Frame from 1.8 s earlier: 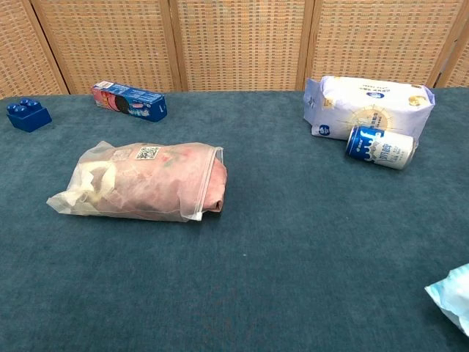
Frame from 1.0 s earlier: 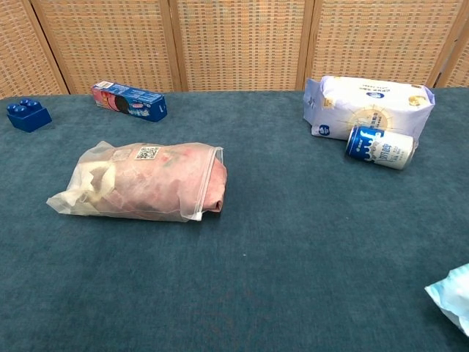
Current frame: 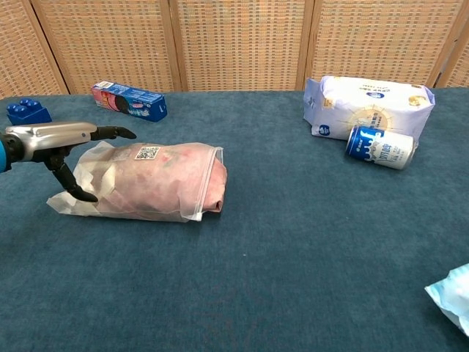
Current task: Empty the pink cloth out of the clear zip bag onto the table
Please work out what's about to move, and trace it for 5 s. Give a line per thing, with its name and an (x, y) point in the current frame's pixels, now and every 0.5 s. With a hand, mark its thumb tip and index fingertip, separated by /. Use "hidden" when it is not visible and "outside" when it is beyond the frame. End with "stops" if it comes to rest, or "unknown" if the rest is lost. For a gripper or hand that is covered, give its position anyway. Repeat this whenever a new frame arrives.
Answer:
clear zip bag: (141, 183) (141, 183) (137, 167) (165, 98) (212, 70) (254, 60) (285, 61) (303, 61) (299, 61) (297, 58) (308, 62)
pink floral cloth: (155, 181) (156, 181) (154, 164) (183, 89) (230, 60) (273, 50) (305, 51) (324, 52) (322, 52) (319, 48) (330, 51)
left robot hand: (97, 200)/(136, 137) (123, 201)/(155, 148) (129, 175)/(146, 139) (150, 115)/(158, 71) (191, 89)/(200, 42) (230, 78)/(242, 32) (259, 77)/(273, 32) (276, 78)/(290, 32) (274, 79)/(288, 33) (270, 73)/(283, 28) (279, 78)/(292, 30)
right robot hand: outside outside outside outside outside outside (409, 27)/(423, 0) (392, 38)/(402, 0) (393, 46)/(391, 3) (383, 52)/(383, 7) (375, 58)/(380, 9)

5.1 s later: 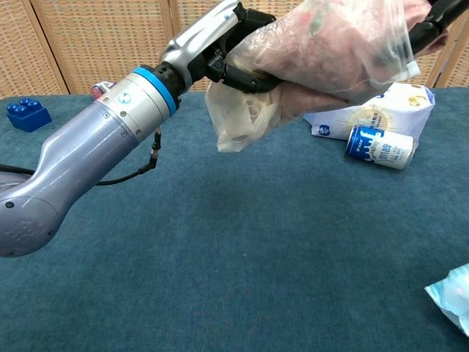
clear zip bag: (311, 63) (313, 66) (311, 82) (305, 147) (228, 155) (211, 175) (219, 176) (226, 176) (232, 174) (192, 159) (102, 145)
pink floral cloth: (333, 52) (335, 54) (330, 68) (311, 125) (234, 132) (217, 152) (226, 153) (233, 153) (241, 150) (247, 128) (321, 123)
left robot hand: (281, 79)/(295, 31) (283, 83)/(297, 32) (255, 106)/(277, 35) (155, 150)/(192, 57) (95, 169)/(138, 87) (114, 216)/(165, 139) (155, 225)/(198, 157) (182, 232)/(219, 172) (182, 219)/(206, 181) (120, 167)/(131, 152) outside
right robot hand: (374, 59)/(380, 9) (379, 44)/(374, 6) (369, 41)/(357, 6) (331, 67)/(303, 31) (240, 79)/(217, 40) (215, 106)/(199, 66) (227, 110)/(210, 69) (239, 110)/(220, 69) (254, 104)/(232, 65) (299, 85)/(282, 46) (377, 75)/(366, 40)

